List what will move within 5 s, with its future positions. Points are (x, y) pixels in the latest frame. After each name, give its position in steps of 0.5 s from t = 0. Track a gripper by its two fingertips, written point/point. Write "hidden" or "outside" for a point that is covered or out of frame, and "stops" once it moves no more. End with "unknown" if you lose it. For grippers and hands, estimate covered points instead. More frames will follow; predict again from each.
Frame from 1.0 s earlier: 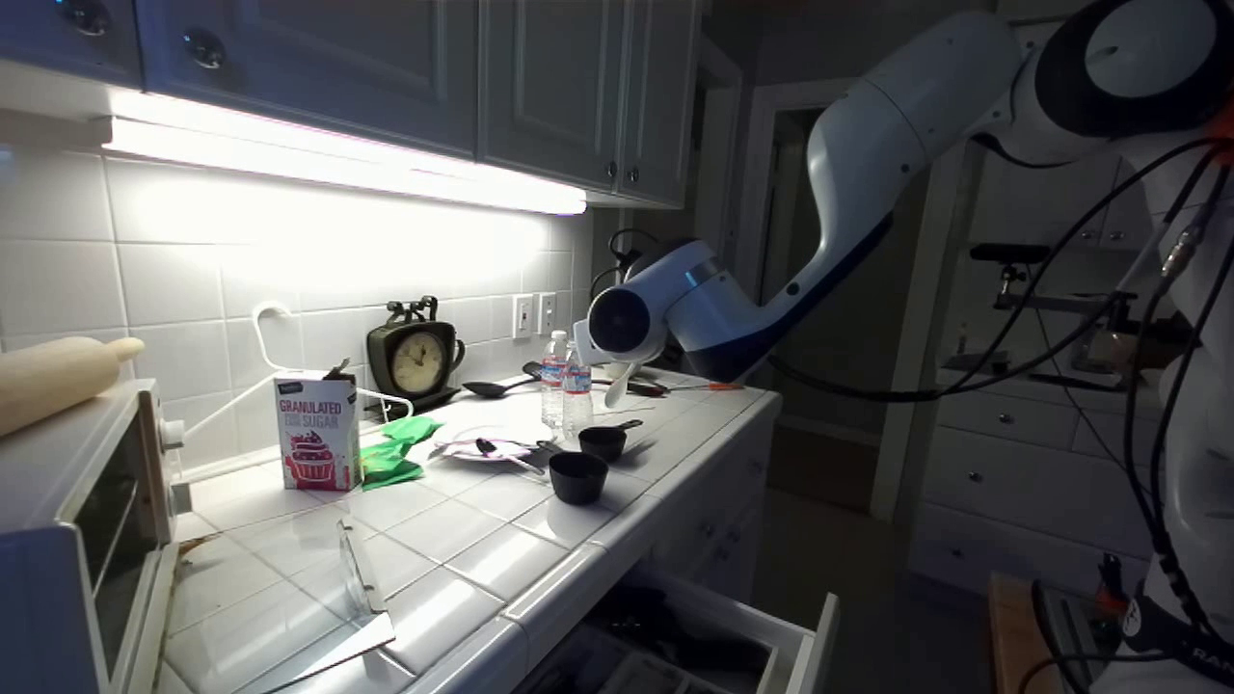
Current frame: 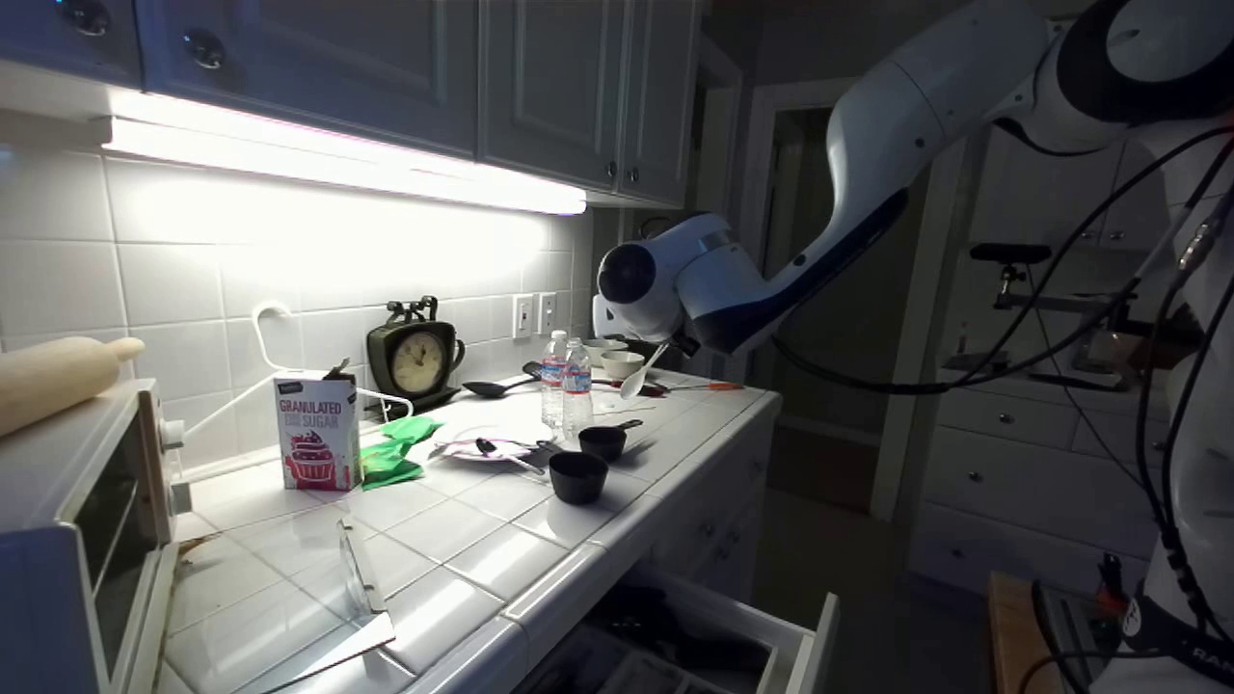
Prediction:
white plastic spoon: (644, 368) (652, 380) (659, 392) (666, 403) (667, 413) (670, 427) (666, 440) (662, 448) (659, 451) (657, 454) (656, 461)
gripper: (667, 334)/(674, 340) (687, 355)/(693, 361) (699, 375)/(703, 380) (702, 387)/(706, 392) (700, 396)/(705, 400) (700, 409)/(707, 412) (694, 421)/(701, 425) (687, 430)/(694, 434) (683, 435)/(690, 439) (680, 436)/(686, 440) (671, 432)/(687, 441)

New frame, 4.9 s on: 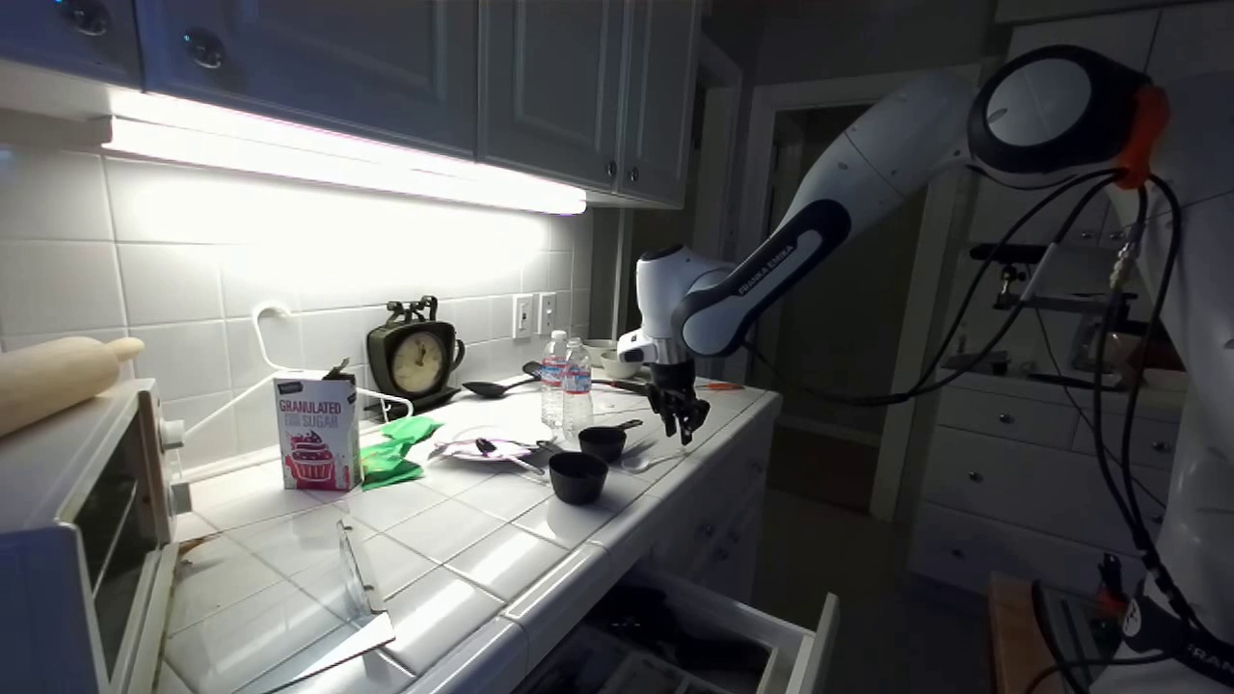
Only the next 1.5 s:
gripper: (673, 433)/(686, 440) (661, 423)/(690, 440) (675, 397)/(699, 412) (678, 388)/(683, 404)

